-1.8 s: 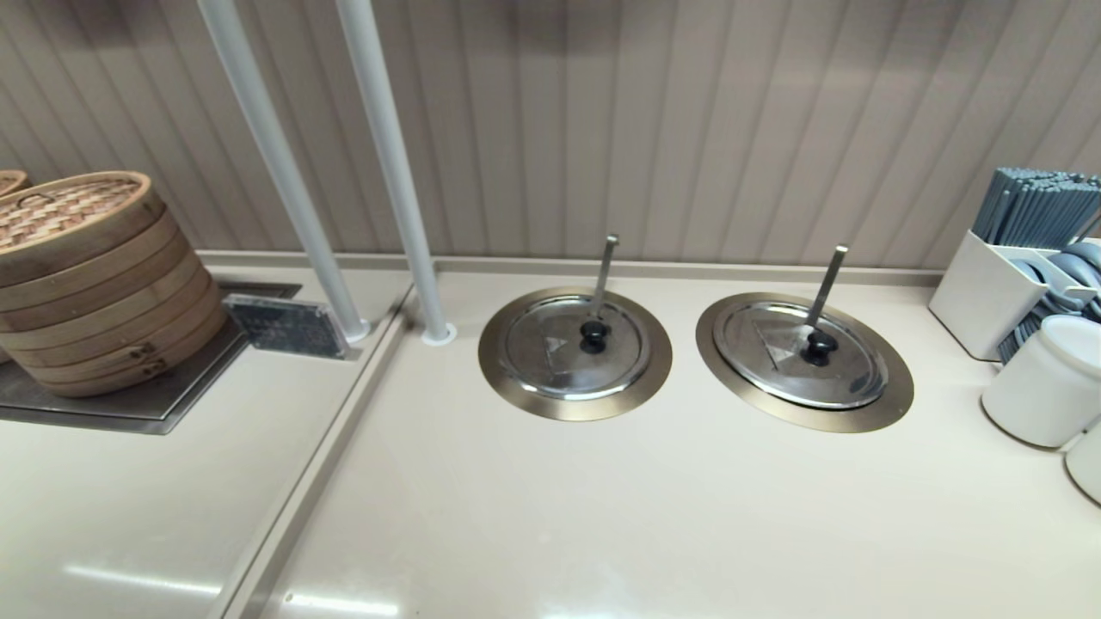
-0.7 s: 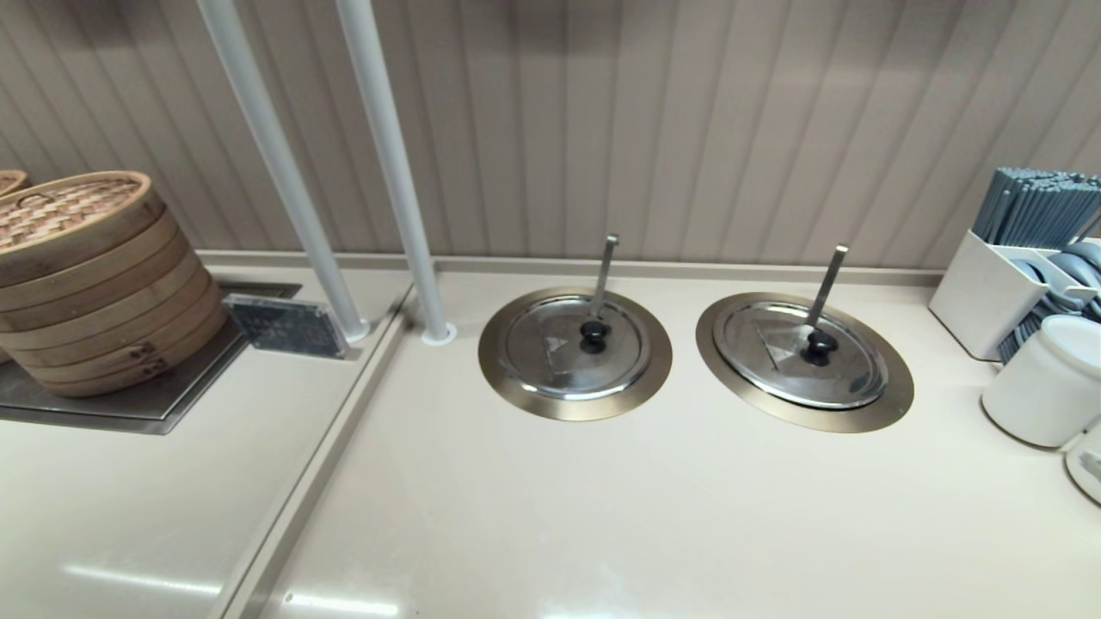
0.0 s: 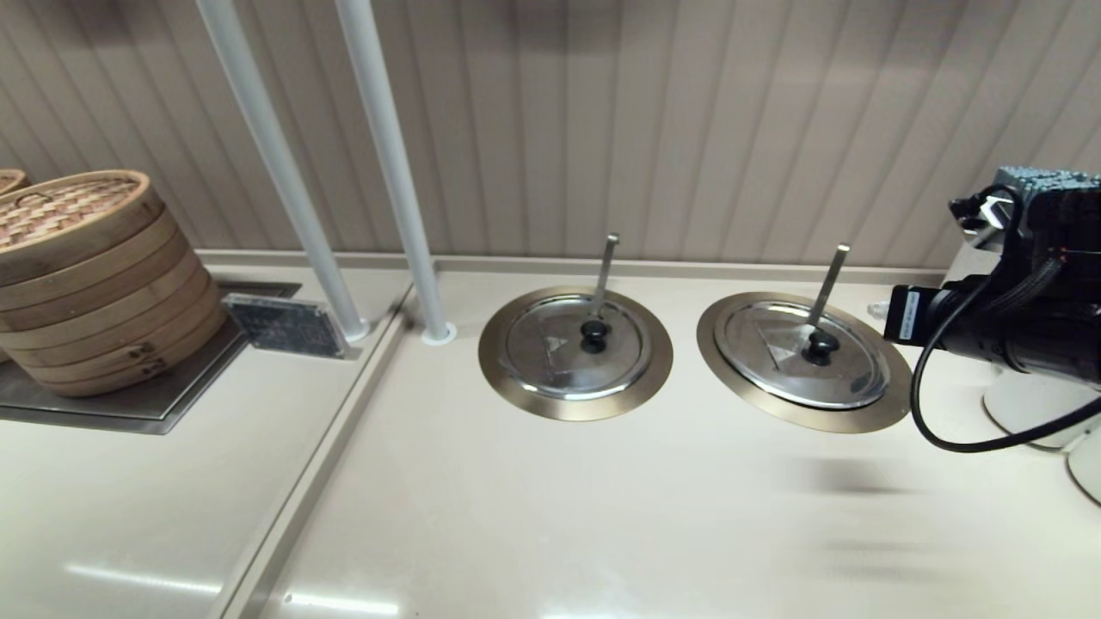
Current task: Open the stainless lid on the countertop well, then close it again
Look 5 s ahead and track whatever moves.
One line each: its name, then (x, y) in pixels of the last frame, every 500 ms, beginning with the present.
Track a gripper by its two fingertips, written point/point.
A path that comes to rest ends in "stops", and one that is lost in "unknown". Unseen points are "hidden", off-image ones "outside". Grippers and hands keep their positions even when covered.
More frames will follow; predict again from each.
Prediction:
robot's right gripper: (874, 313)/(875, 313) (833, 307)/(835, 308) (807, 319)/(808, 319) (831, 309)/(832, 309) (822, 314)/(845, 317) (802, 315)/(853, 322) (805, 319)/(856, 326) (806, 335)/(856, 342) (794, 335)/(843, 342) (784, 336)/(833, 342) (788, 328)/(837, 335)

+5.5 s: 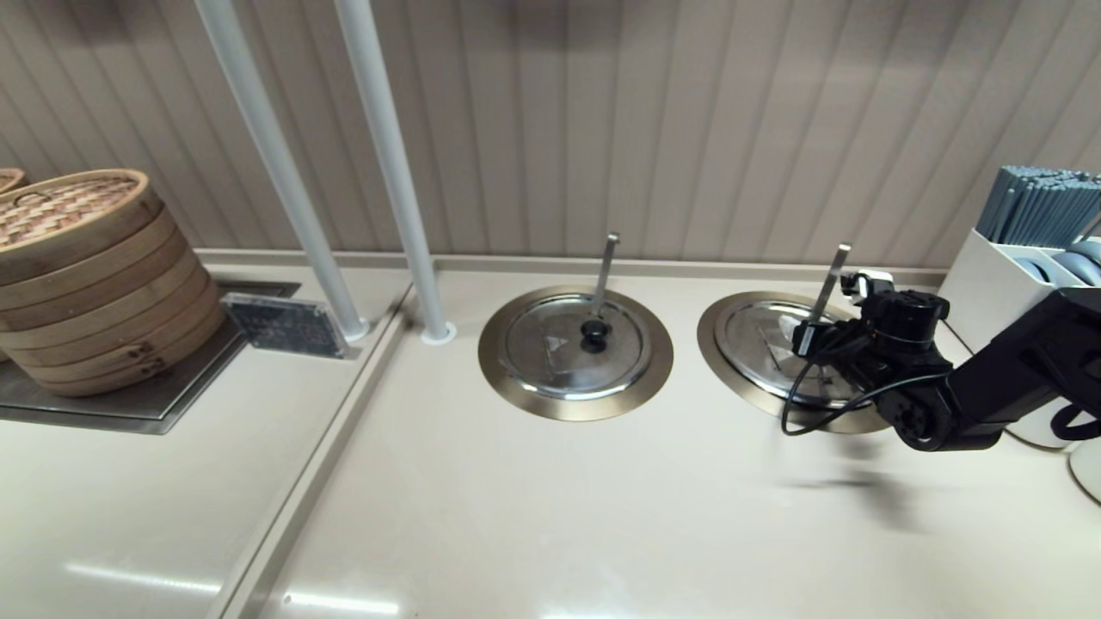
robot's right gripper: (785, 322)/(836, 328) (788, 328)/(838, 335) (784, 339)/(833, 344) (782, 333)/(831, 339) (778, 326)/(828, 331) (763, 315)/(814, 319) (744, 311)/(795, 314) (715, 318)/(767, 319) (713, 294)/(768, 296) (792, 247)/(855, 250) (804, 274)/(863, 277)

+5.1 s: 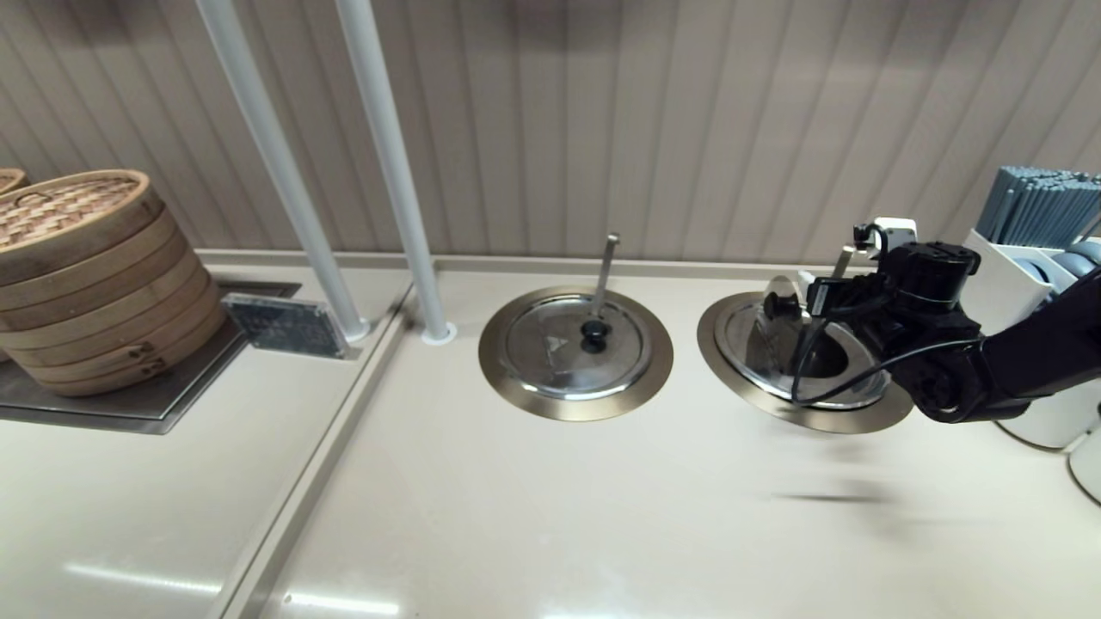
steel ladle: (824, 306) (824, 306) (821, 307) (821, 308) (821, 308) (821, 308) (821, 308) (823, 308) (838, 298) (857, 287) (871, 277)
robot's right gripper: (805, 277)/(863, 280) (797, 287)/(853, 292) (812, 276)/(868, 283) (806, 285)/(859, 293) (794, 283)/(842, 291) (785, 290)/(832, 298) (789, 292)/(835, 301) (815, 295)/(819, 296) (823, 289)/(825, 290) (852, 279)/(855, 280) (865, 248)/(867, 249)

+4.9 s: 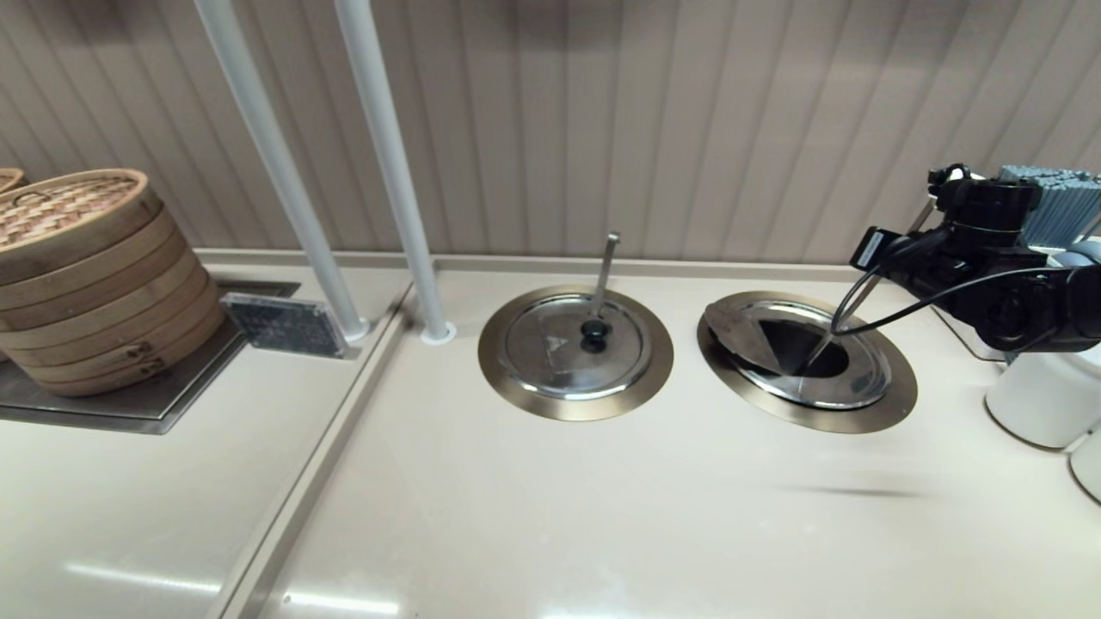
steel ladle: (872, 277) (868, 277) (862, 277) (854, 276) (865, 275) (872, 274) (865, 278) (857, 281) (851, 282) stops
robot's right gripper: (866, 249)/(868, 249) (851, 250)/(854, 251) (874, 262)/(876, 262) (844, 252)/(846, 252) (864, 259)/(866, 259) (860, 252)/(862, 252) (837, 254)/(840, 254) (852, 265)/(854, 266) (856, 262)/(859, 262) (827, 260)/(829, 260) (832, 265)/(834, 266)

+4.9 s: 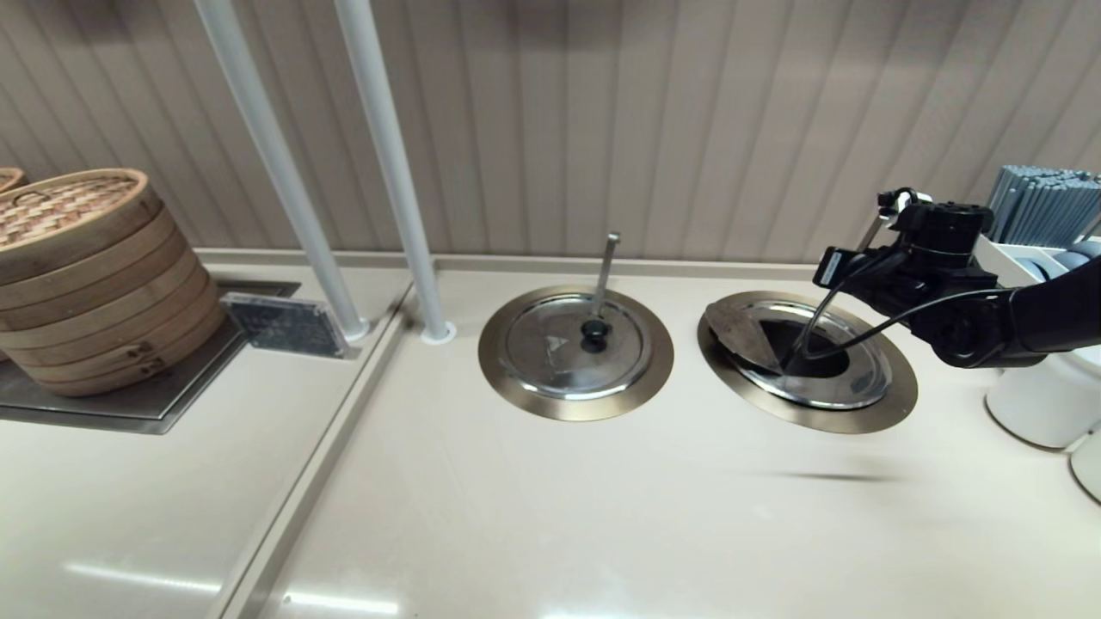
robot's right gripper: (827, 261)/(829, 261) (837, 275)/(839, 275) (844, 285)/(846, 285) (844, 282)/(847, 282) (841, 285)/(843, 285) (840, 284)/(842, 284) (825, 279)/(858, 285) (813, 277)/(866, 287) (802, 290)/(867, 301) (784, 309)/(862, 311) (759, 359)/(839, 328)

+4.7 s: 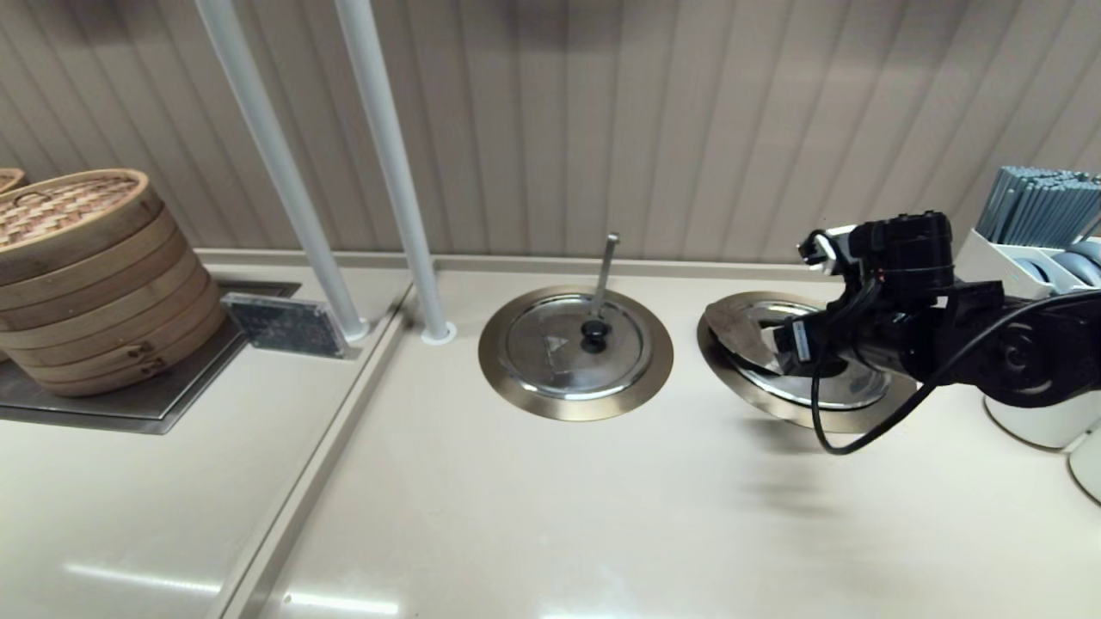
robot's right gripper: (769, 336)/(852, 320) (742, 366)/(819, 334) (717, 377)/(787, 344) (722, 375)/(790, 344) (738, 345)/(810, 319) (761, 325)/(837, 299) (811, 306)/(896, 281) (838, 287)/(931, 265) (858, 279)/(927, 268) (926, 340)/(928, 340) outside

